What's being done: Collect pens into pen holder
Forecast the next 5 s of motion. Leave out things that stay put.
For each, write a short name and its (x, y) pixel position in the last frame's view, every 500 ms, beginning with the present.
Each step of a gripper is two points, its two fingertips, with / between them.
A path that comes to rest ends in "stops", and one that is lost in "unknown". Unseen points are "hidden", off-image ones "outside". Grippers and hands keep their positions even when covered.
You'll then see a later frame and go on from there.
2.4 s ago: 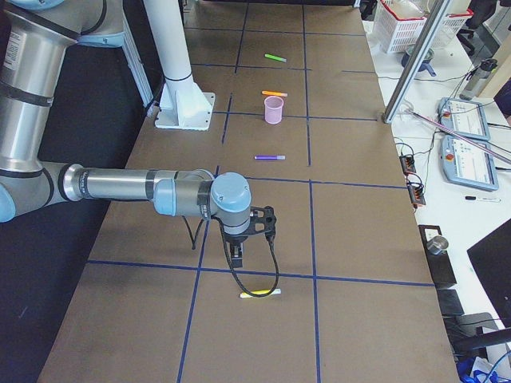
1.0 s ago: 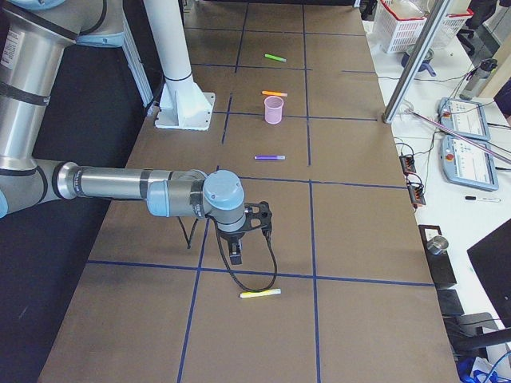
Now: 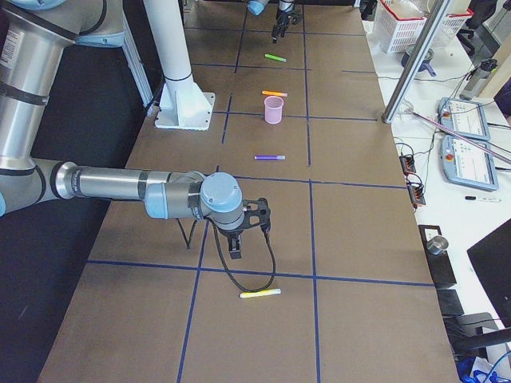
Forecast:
green highlighter pen: (275, 57) (275, 57) (275, 57) (275, 57) (275, 57) (278, 58) (281, 59) (283, 60) (282, 66) (282, 72) (282, 80)
robot's left gripper: (280, 38)/(273, 44) (281, 45)/(274, 52) (281, 51)/(275, 57) (279, 54)/(274, 60) (278, 57)/(273, 61) (277, 58)/(273, 61) (276, 59)/(275, 60) (284, 62)/(283, 63) (283, 68)/(282, 70) (283, 72)/(282, 74) (281, 82)/(280, 83)

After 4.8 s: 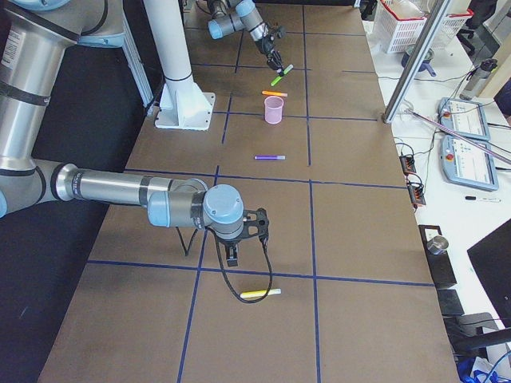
green highlighter pen: (282, 75) (281, 87) (280, 98) (277, 104) (275, 107) (275, 107) (275, 107) (275, 107) (275, 107) hidden hidden
yellow highlighter pen: (260, 294) (260, 294) (260, 294) (260, 294) (260, 294) (260, 294) (260, 293) (260, 292) (260, 291) (270, 249) (282, 194)
robot's left gripper: (283, 76)/(282, 77) (280, 87)/(279, 89) (280, 91)/(279, 93) (280, 86)/(276, 95) (285, 82)/(282, 90) (290, 62)/(287, 71) (290, 51)/(286, 62) (289, 50)/(285, 60) (289, 49)/(285, 59) (289, 48)/(285, 58) (287, 45)/(282, 55)
robot's right gripper: (232, 230)/(234, 258) (232, 230)/(234, 258) (232, 230)/(234, 258) (231, 232)/(233, 260) (240, 250)/(242, 277) (256, 275)/(259, 302) (263, 277)/(267, 303) (263, 278)/(267, 302) (264, 285)/(266, 296) (265, 277)/(266, 282) (282, 221)/(282, 225)

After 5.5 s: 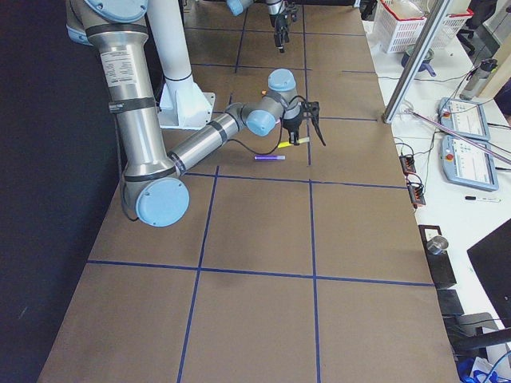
yellow highlighter pen: (294, 142) (289, 124) (283, 105) (278, 96) (273, 108) hidden hidden hidden hidden hidden hidden
robot's left gripper: (286, 44)/(282, 54) (286, 45)/(281, 54) (286, 45)/(281, 55) (286, 46)/(281, 55) (286, 51)/(282, 60) (288, 66)/(284, 76) (283, 77)/(281, 88) (279, 82)/(276, 92) (278, 86)/(275, 96) (278, 89)/(275, 98) (277, 92)/(275, 98)
robot's right gripper: (297, 143)/(296, 146) (292, 97)/(292, 100) (284, 89)/(284, 92) (282, 89)/(282, 92) (278, 84)/(277, 98) (274, 77)/(273, 95) (276, 90)/(274, 109) (277, 97)/(274, 115) (276, 100)/(272, 119) (274, 105)/(270, 124) (274, 107)/(270, 125)

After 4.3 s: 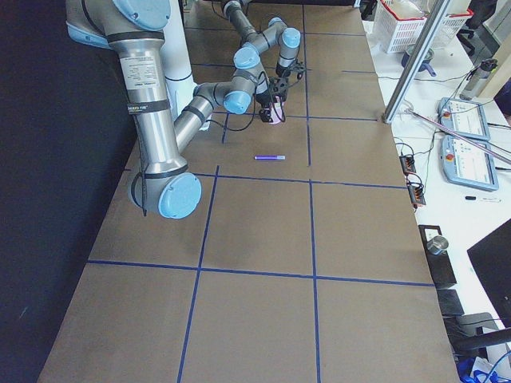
orange highlighter pen: (275, 93) (275, 93) (275, 93) (275, 93) (276, 93) (286, 84) (288, 81) (283, 85) hidden hidden hidden
robot's left gripper: (278, 87)/(275, 98) (278, 90)/(275, 98) (277, 93)/(274, 98) (276, 95)/(275, 98) (277, 95)/(276, 97) (286, 86)/(285, 87) (294, 82)/(293, 83) (283, 87)/(282, 88) (280, 90)/(280, 91) (279, 91)/(277, 93) (279, 88)/(275, 92)
robot's right gripper: (275, 104)/(271, 122) (274, 107)/(270, 125) (273, 108)/(269, 126) (273, 108)/(270, 126) (274, 108)/(270, 126) (272, 109)/(269, 127) (270, 114)/(267, 132) (271, 118)/(268, 136) (272, 121)/(269, 139) stops

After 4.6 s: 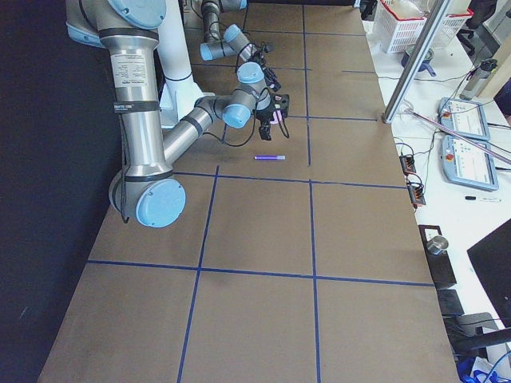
purple highlighter pen: (270, 157) (270, 157) (270, 157) (270, 157) (270, 157) (270, 157) (270, 157) (270, 157) (270, 157) (270, 157) (274, 137)
robot's left gripper: (279, 90)/(277, 93) (279, 87)/(274, 92) (288, 84)/(282, 91) (292, 72)/(288, 81) (291, 65)/(287, 72) stops
robot's right gripper: (272, 122)/(269, 140) (272, 126)/(270, 144) (277, 142)/(276, 160) (281, 142)/(279, 159) (271, 144)/(269, 160) (268, 147)/(266, 162) (268, 152)/(267, 162) (269, 152)/(268, 161) (271, 152)/(271, 161) (271, 156)/(271, 160) (273, 152)/(273, 154)

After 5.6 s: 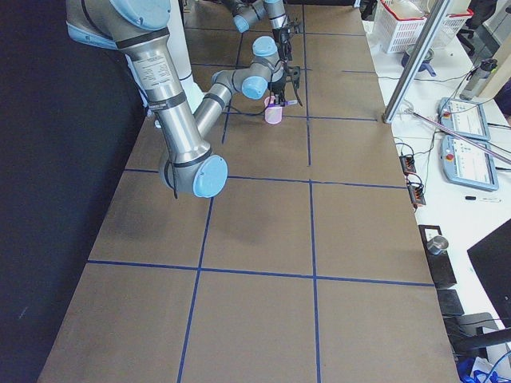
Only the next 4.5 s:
purple highlighter pen: (282, 104) (285, 87) (284, 88) (283, 93) (280, 99) (277, 106) (276, 107) (276, 107) hidden hidden
robot's left gripper: (289, 63)/(285, 69) (289, 63)/(285, 69) (289, 63)/(285, 69) (288, 63)/(284, 70) (288, 63)/(284, 70) (288, 63)/(284, 70) (288, 63)/(284, 70) (289, 58)/(284, 65) (292, 42)/(285, 50) (293, 21)/(286, 30)
robot's right gripper: (283, 105)/(283, 108) (286, 87)/(286, 90) (286, 86)/(286, 89) (283, 90)/(282, 93) (281, 95)/(280, 98) (280, 97)/(280, 100) (280, 79)/(277, 95) (285, 86)/(281, 104) (291, 116)/(288, 134) (292, 159)/(292, 179)

